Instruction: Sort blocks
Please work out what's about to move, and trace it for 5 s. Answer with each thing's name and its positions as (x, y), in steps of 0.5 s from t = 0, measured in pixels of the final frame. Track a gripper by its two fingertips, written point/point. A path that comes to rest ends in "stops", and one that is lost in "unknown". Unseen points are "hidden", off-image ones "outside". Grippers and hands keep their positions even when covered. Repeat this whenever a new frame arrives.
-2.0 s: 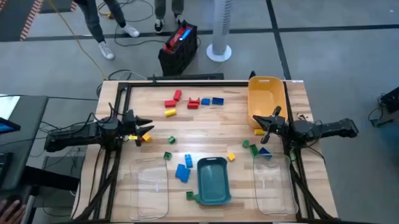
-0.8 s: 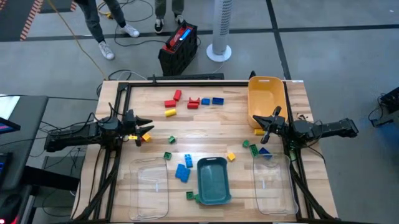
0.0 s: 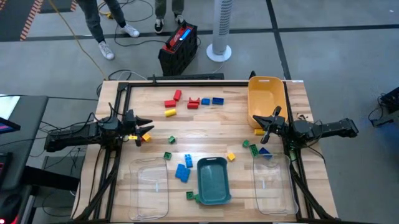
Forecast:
robot's left gripper: (153, 121)/(154, 126) (152, 118)/(154, 124) (153, 120)/(155, 125) (152, 118)/(154, 123) (152, 118)/(154, 122) (153, 118)/(154, 123) (150, 115)/(152, 120) (160, 112)/(162, 117) (167, 124)/(169, 131) (169, 133)/(174, 144) (170, 133)/(174, 144)
robot's right gripper: (253, 117)/(253, 117) (253, 117)/(253, 117) (253, 117)/(253, 117) (253, 117)/(253, 117) (253, 116)/(253, 116) (253, 116)/(253, 116) (252, 119)/(252, 119) (251, 120)/(251, 120) (250, 123)/(251, 122) (250, 124)/(251, 121) (250, 127)/(251, 123)

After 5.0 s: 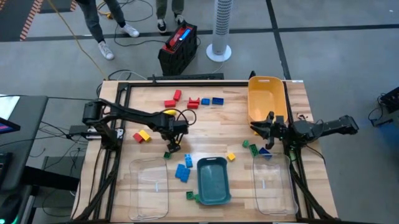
robot's left gripper: (170, 133)/(174, 144) (172, 137)/(174, 142) (173, 135)/(174, 138) (166, 138)/(167, 142) (149, 168)/(149, 172) (153, 179)/(153, 182) (156, 181)/(156, 185) (156, 181)/(156, 190) (156, 162)/(156, 170) (163, 132)/(164, 139) (170, 119)/(171, 126)

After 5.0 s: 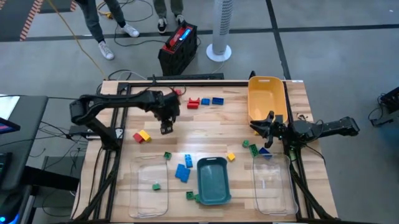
long yellow block: hidden hidden (170, 113) (171, 113) (173, 112) hidden (201, 114) (208, 115) (211, 116) stops
robot's left gripper: (170, 119)/(171, 126) (172, 112)/(174, 121) (169, 110)/(172, 118) (169, 111)/(172, 117) (169, 115)/(172, 119) (175, 110)/(176, 114) (198, 111)/(198, 116) (210, 112)/(210, 116) (211, 112)/(212, 117) (211, 113)/(212, 118) (211, 114)/(211, 121)
robot's right gripper: (250, 125)/(251, 122) (251, 125)/(251, 121) (253, 130)/(253, 126) (248, 132)/(248, 128) (245, 133)/(246, 129) (242, 131)/(243, 126) (226, 128)/(230, 119) (214, 123)/(220, 114) (207, 122)/(213, 113) (207, 118)/(211, 114) (208, 119)/(210, 116)

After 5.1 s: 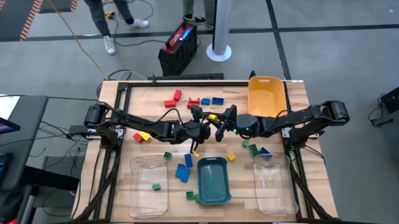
long yellow block: (211, 117) (232, 110) hidden hidden hidden hidden hidden hidden hidden (258, 118) hidden
robot's left gripper: (211, 113)/(211, 121) (207, 111)/(208, 122) (205, 115)/(206, 126) (205, 117)/(206, 128) (204, 119)/(204, 130) (204, 119)/(204, 130) (204, 121)/(204, 132) (195, 126)/(196, 138) (186, 126)/(188, 139) (180, 125)/(182, 139) (180, 125)/(181, 138)
robot's right gripper: (208, 119)/(210, 116) (229, 110)/(231, 108) (252, 103)/(256, 101) (256, 112)/(259, 109) (255, 113)/(259, 111) (252, 117)/(259, 112) (247, 110)/(252, 103) (239, 145)/(241, 136) (249, 150)/(246, 141) (251, 148)/(245, 140) (246, 144)/(243, 136)

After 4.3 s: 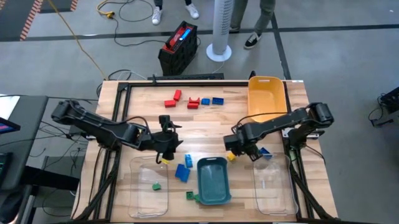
robot's left gripper: (182, 127)/(183, 140) (180, 125)/(181, 138) (179, 125)/(180, 138) (178, 128)/(179, 141) (178, 128)/(178, 142) (176, 128)/(177, 141) (176, 128)/(177, 141) (176, 128)/(177, 141) (175, 128)/(176, 141) (181, 130)/(182, 143) (183, 118)/(187, 130)
robot's right gripper: (248, 149)/(243, 141) (250, 146)/(246, 139) (243, 144)/(246, 137) (246, 147)/(250, 139) (248, 145)/(251, 137) (243, 150)/(241, 140) (245, 149)/(241, 139) (241, 146)/(239, 140) (239, 142)/(238, 139) (230, 136)/(230, 133) (201, 127)/(202, 124)

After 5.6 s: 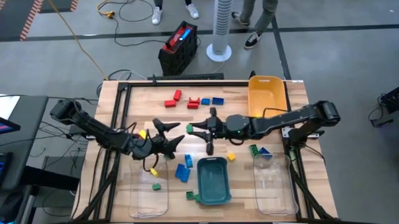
small green block: (190, 128) (184, 132) (184, 132) (183, 133) (183, 133) (179, 141) (158, 167) (150, 183) hidden hidden hidden
robot's left gripper: (180, 124)/(184, 135) (182, 128)/(185, 138) (186, 134)/(187, 140) (186, 135)/(187, 139) (186, 135)/(187, 139) (184, 135)/(185, 141) (161, 165)/(159, 172) (147, 180)/(147, 187) (148, 178)/(149, 184) (149, 175)/(149, 184) (152, 169)/(153, 179)
robot's right gripper: (189, 132)/(190, 128) (184, 134)/(185, 130) (184, 136)/(184, 133) (184, 139)/(184, 136) (186, 144)/(186, 132) (205, 140)/(207, 127) (207, 142)/(211, 128) (208, 139)/(212, 126) (208, 140)/(212, 127) (208, 147)/(211, 133) (212, 146)/(215, 133)

